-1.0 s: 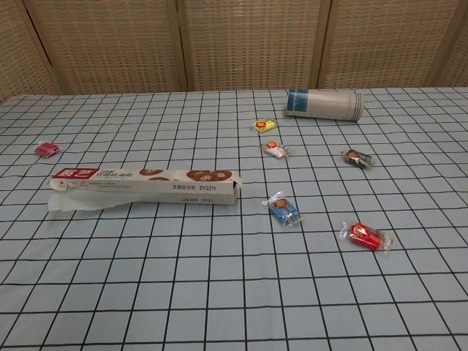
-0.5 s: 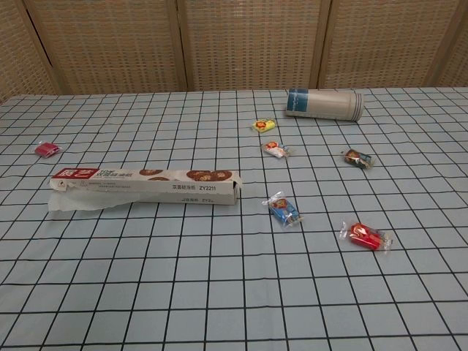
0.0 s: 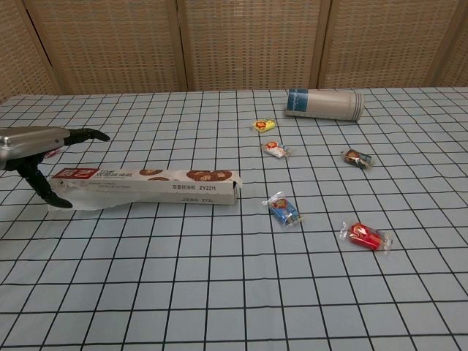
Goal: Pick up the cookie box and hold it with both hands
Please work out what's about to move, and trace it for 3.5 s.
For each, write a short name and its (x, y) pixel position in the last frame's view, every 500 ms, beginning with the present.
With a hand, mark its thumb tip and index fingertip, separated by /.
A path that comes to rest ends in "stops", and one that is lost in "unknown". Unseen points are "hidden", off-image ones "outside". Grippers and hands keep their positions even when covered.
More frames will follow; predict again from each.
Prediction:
long white cookie-print box: (146, 186) (143, 188) (143, 174) (201, 140) (295, 117) (355, 117) (360, 113) (357, 111)
left robot hand: (71, 206)/(110, 139) (95, 207)/(111, 167) (102, 194)/(110, 159) (154, 165)/(159, 128) (236, 147)/(239, 106) (290, 148)/(291, 106) (297, 145)/(296, 102) (295, 141)/(294, 99)
right robot hand: outside outside outside outside outside (444, 145)/(393, 61) (413, 141)/(380, 78) (400, 129)/(386, 88)

